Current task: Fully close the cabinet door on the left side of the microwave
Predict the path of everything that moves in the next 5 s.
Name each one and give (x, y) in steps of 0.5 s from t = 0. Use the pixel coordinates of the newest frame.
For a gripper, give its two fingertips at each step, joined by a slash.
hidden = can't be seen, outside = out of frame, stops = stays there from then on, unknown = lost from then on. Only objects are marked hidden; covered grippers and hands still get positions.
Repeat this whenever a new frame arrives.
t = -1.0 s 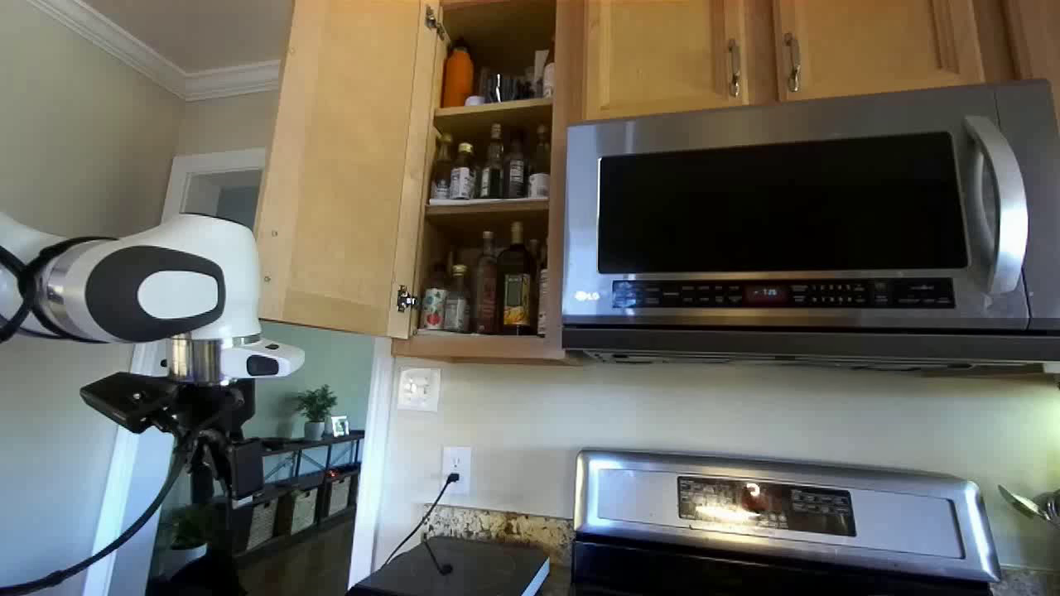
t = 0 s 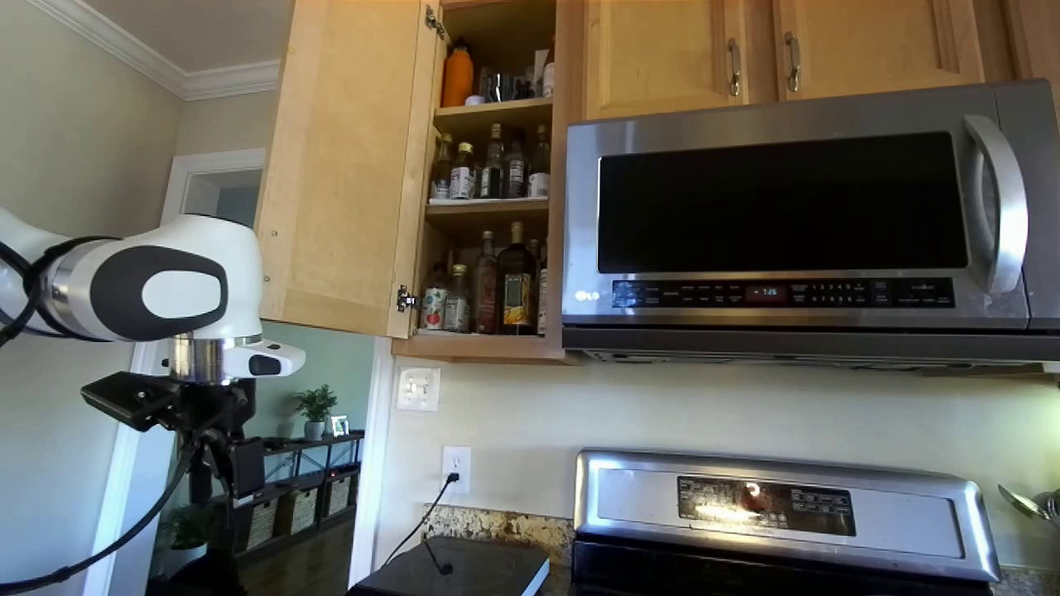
wooden cabinet door: (346, 162) (346, 162) (346, 162) (346, 162) (346, 162) (346, 162) (349, 161) (370, 160) (391, 159) (402, 159) (402, 159)
gripper: (239, 524)/(203, 502) (231, 490)/(186, 473) (233, 427)/(182, 416) (225, 350)/(168, 343) (247, 308)/(189, 306) (283, 306)/(229, 305) (311, 286)/(260, 289) (342, 281)/(293, 291) (400, 282)/(354, 296) (403, 310)/(355, 328) (334, 341)/(282, 355)

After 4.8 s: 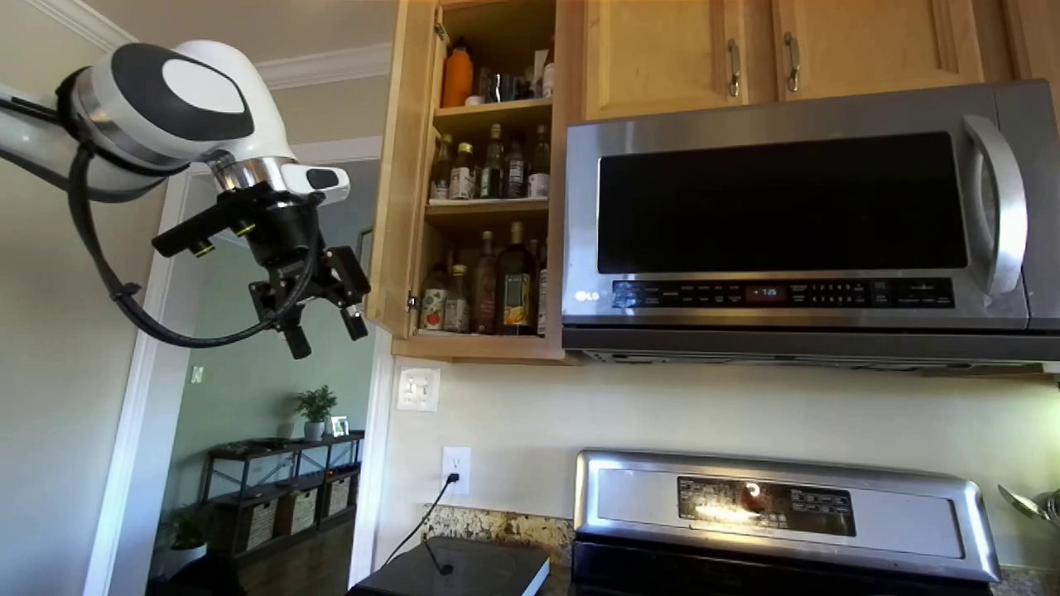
wooden cabinet door: (402, 159) (402, 159) (402, 159) (402, 159) (407, 159) (420, 160) (442, 162) (466, 165) (472, 166) stops
gripper: (364, 335)/(312, 354) (298, 332)/(262, 339) (296, 281)/(289, 283) (333, 262)/(330, 263) (359, 261)/(357, 263) (391, 266)/(388, 267) (424, 298)/(422, 299) (459, 312)/(456, 313) (465, 314)/(463, 315) (423, 337)/(420, 338) (342, 417)/(328, 415)

